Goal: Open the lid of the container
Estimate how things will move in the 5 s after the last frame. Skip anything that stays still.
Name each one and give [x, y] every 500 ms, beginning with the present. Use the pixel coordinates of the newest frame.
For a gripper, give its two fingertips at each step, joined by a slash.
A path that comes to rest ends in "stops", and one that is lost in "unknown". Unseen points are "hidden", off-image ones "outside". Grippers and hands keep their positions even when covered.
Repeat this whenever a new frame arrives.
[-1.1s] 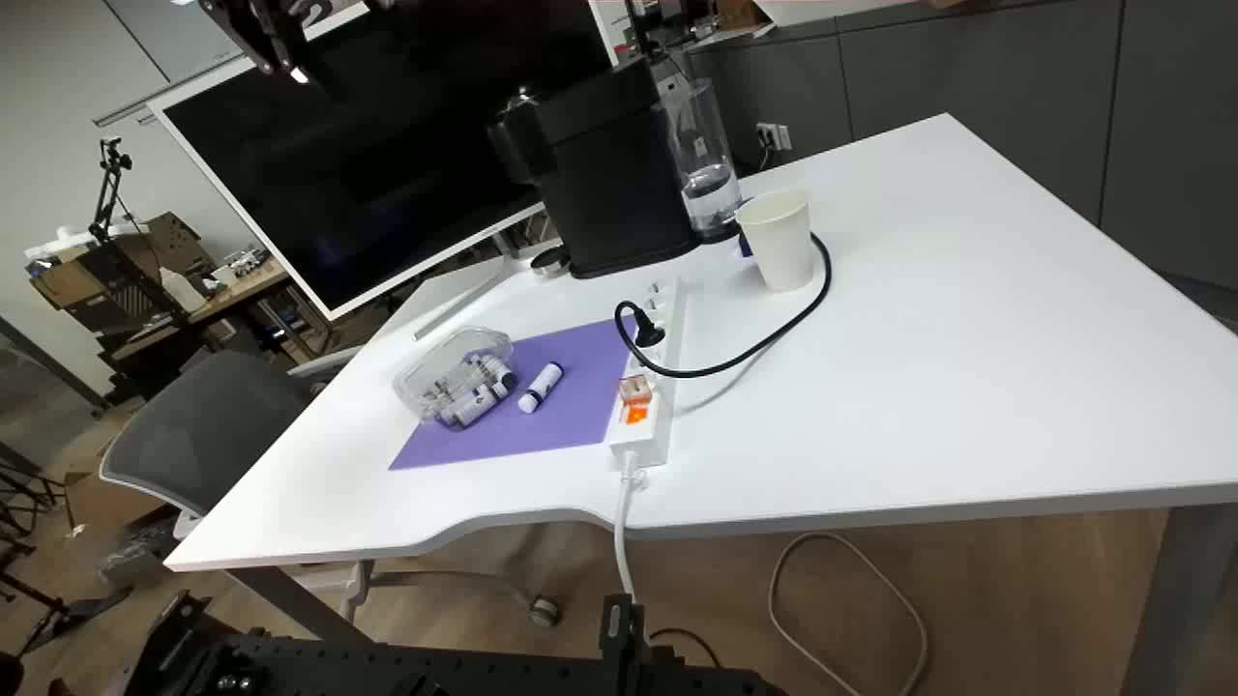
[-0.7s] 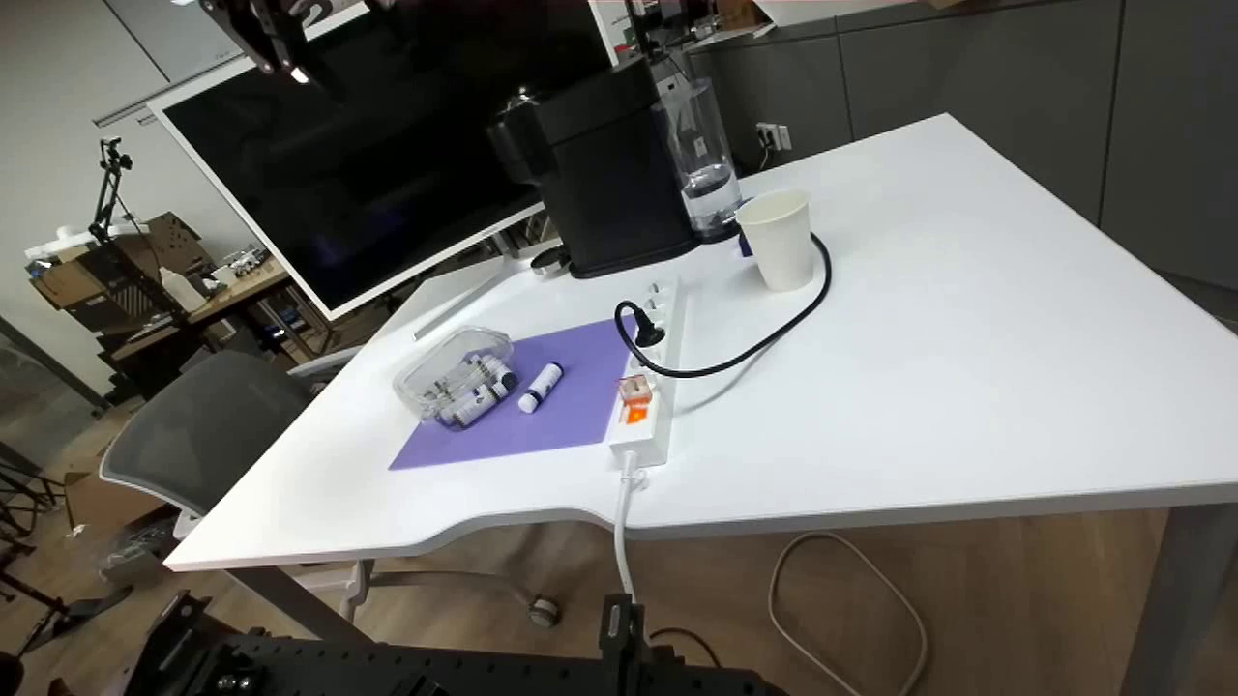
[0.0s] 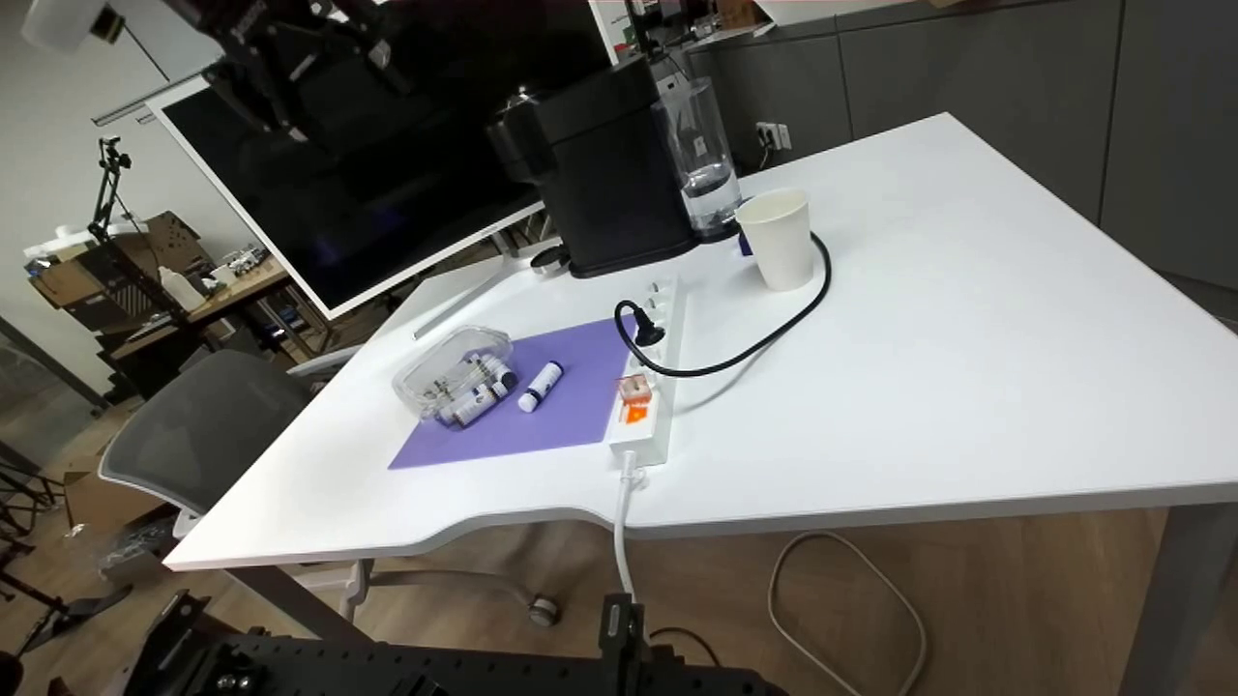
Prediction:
gripper: [404, 98]/[344, 152] [380, 223]/[323, 275] [404, 270]/[356, 328] [414, 286]/[366, 345] [415, 301]/[374, 364] [422, 328]/[383, 393] [410, 345]/[372, 412] [414, 344]/[376, 411] [420, 333]/[389, 399] [441, 384]/[405, 447] [433, 371]/[401, 434]

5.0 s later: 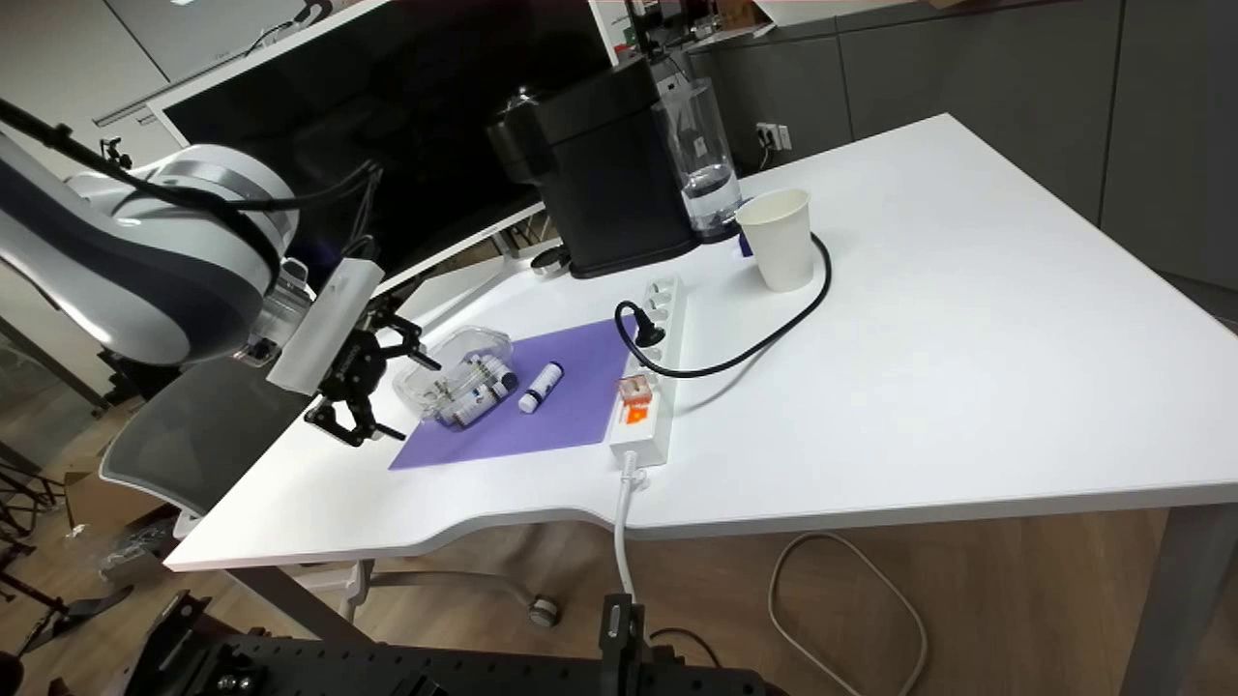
clear plastic container lid: [453, 365] [453, 365] [453, 365] [453, 365] [455, 363] [459, 353] [463, 336] [474, 303] [504, 285] [550, 317] [553, 319]
gripper: [433, 371]/[401, 434] [436, 352]/[410, 414] [442, 359]/[416, 420] [447, 362]/[420, 423] [453, 349]/[428, 410] [460, 342]/[437, 401] [462, 305]/[441, 364] [464, 237]/[449, 298] [469, 176]/[455, 241] [492, 204]/[457, 262] [471, 279]/[422, 329]

